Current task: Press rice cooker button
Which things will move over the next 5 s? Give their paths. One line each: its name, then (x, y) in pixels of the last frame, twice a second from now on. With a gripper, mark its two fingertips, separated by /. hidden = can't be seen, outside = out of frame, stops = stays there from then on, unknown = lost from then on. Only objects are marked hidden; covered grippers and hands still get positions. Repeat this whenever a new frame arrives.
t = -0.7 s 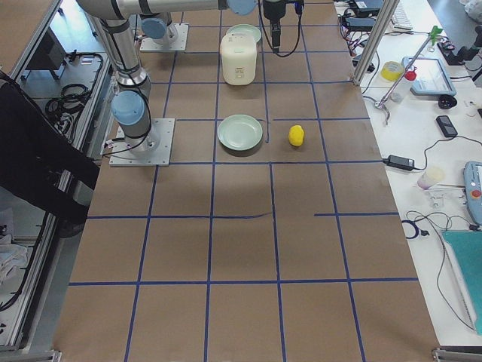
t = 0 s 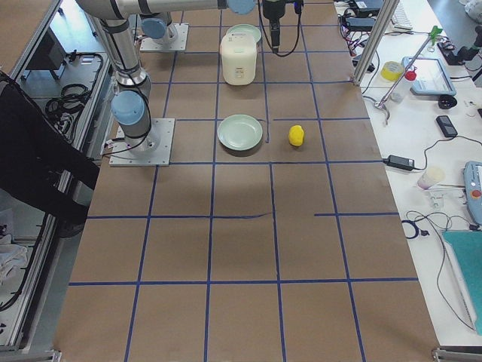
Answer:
white rice cooker lid: (239, 43) (239, 43) (239, 43) (239, 43) (239, 43) (239, 43) (239, 43) (239, 43) (239, 41) (238, 37) (238, 33)
black robot gripper: (275, 54)/(275, 51) (274, 53)/(274, 51) (274, 53)/(274, 50) (271, 50)/(271, 48) (262, 43)/(262, 41) (254, 39)/(254, 37) (248, 44)/(248, 42) (243, 49)/(243, 47) (242, 49)/(242, 48) (246, 46)/(246, 44) (250, 42)/(250, 40)

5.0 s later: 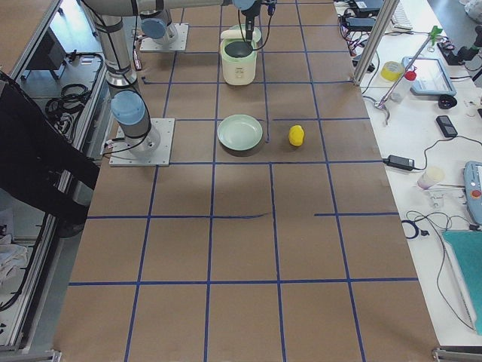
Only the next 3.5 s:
white rice cooker lid: (238, 33) (238, 28) (238, 23) (238, 18) stops
black robot gripper: (249, 42)/(249, 40) (258, 43)/(258, 41) (268, 44)/(268, 42) (277, 45)/(277, 43) stops

